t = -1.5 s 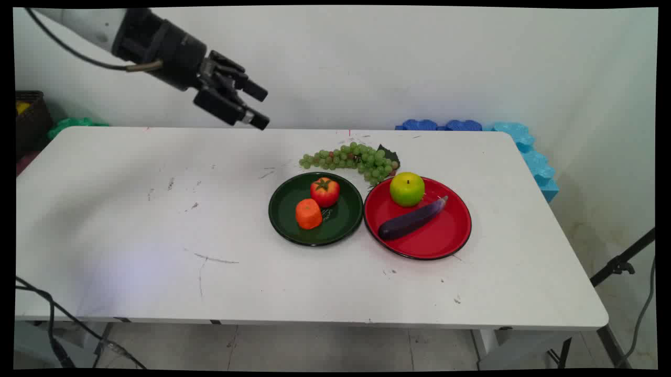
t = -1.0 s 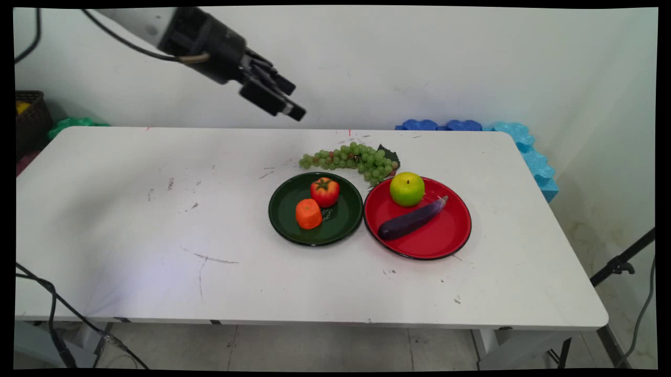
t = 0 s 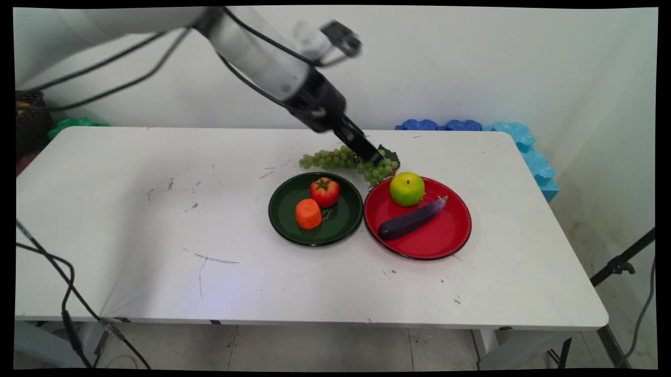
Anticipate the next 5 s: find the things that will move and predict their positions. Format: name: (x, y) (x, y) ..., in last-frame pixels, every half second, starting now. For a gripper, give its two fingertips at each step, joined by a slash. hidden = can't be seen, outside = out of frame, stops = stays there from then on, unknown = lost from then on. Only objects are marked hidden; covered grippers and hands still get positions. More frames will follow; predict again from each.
purple eggplant: (412, 219) (412, 219) (412, 219) (412, 219) (412, 218) (414, 212) (417, 194) (407, 182) (386, 198) (371, 232) (361, 260)
black robot gripper: (379, 162)/(375, 154) (396, 187)/(391, 176) (413, 212)/(406, 198) (413, 224)/(404, 208) (415, 227)/(406, 211) (418, 218)/(411, 206) (416, 200)/(411, 187) (399, 189)/(397, 175) (370, 206)/(373, 190) (350, 242)/(358, 225) (338, 271)/(348, 252)

